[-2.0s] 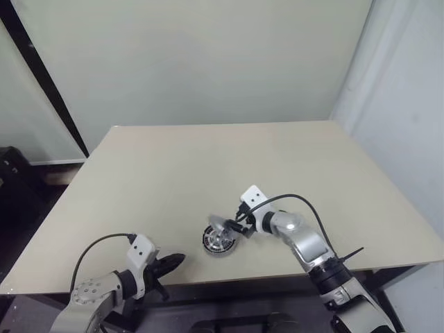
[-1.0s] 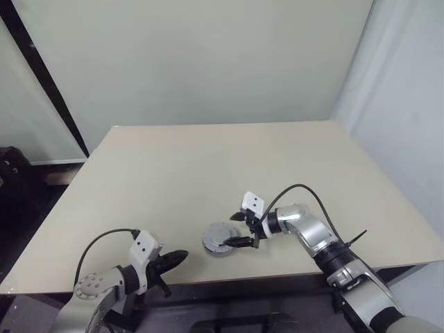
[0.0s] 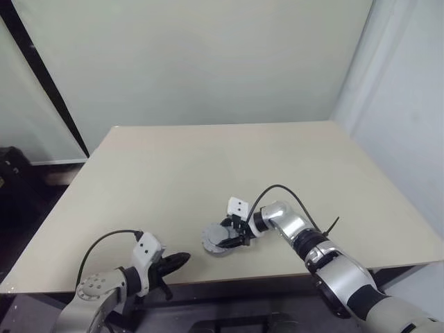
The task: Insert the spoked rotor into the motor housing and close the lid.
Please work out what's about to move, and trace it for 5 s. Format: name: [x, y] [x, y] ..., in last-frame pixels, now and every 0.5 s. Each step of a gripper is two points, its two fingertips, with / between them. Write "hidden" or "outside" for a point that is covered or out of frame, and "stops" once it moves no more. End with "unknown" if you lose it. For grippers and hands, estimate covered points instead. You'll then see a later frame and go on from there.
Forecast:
left gripper: [191, 255]/[189, 253] [191, 255]/[189, 253] [191, 255]/[189, 253] [197, 251]/[195, 249] [208, 246]/[206, 244] [213, 244]/[211, 242] [214, 243]/[212, 242] [214, 243]/[212, 241] [214, 243]/[212, 241] [212, 242]/[210, 241] [212, 243]/[207, 239]
right gripper: [216, 245]/[220, 224] [215, 244]/[220, 222] [216, 244]/[220, 222] [217, 244]/[221, 222] [218, 245]/[222, 222] [218, 245]/[223, 223] [219, 219]/[232, 206] [232, 231]/[237, 227] [222, 228]/[236, 240] [227, 226]/[232, 233] [227, 227]/[232, 233]

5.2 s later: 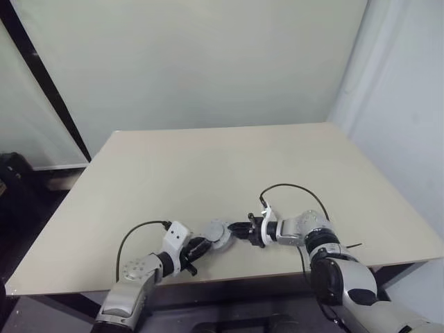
round grey motor lid: [216, 234] [210, 231] [206, 227] [201, 221] [197, 217] [198, 216] [200, 214] [191, 214] [176, 215] [165, 212] [151, 212]
round metal motor housing: [218, 237] [212, 235] [208, 232] [203, 226] [198, 221] [199, 221] [201, 218] [192, 218] [178, 218] [166, 215] [153, 216]
left gripper: [212, 243]/[205, 238] [204, 239]/[196, 236] [194, 232]/[189, 236] [189, 225]/[186, 233] [196, 217]/[193, 229] [196, 211]/[194, 224] [195, 208]/[194, 221] [190, 209]/[187, 221] [180, 210]/[176, 221] [170, 207]/[166, 218] [158, 207]/[153, 218]
right gripper: [227, 227]/[232, 233] [223, 226]/[228, 234] [219, 224]/[223, 232] [215, 220]/[218, 228] [212, 217]/[215, 224] [212, 217]/[215, 224] [213, 213]/[218, 226] [216, 214]/[226, 214] [220, 219]/[233, 197] [217, 229]/[229, 203] [219, 233]/[231, 207]

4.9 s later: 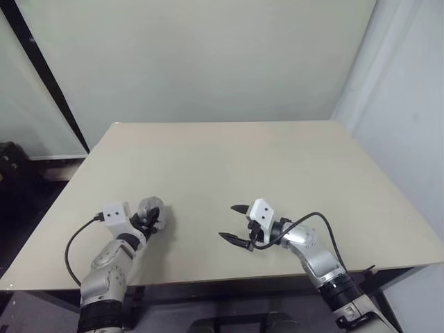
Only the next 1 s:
left gripper: [157, 207]/[153, 218] [159, 206]/[144, 214] [160, 204]/[133, 210]
right gripper: [219, 233]/[230, 207] [222, 230]/[235, 205] [225, 225]/[239, 203]

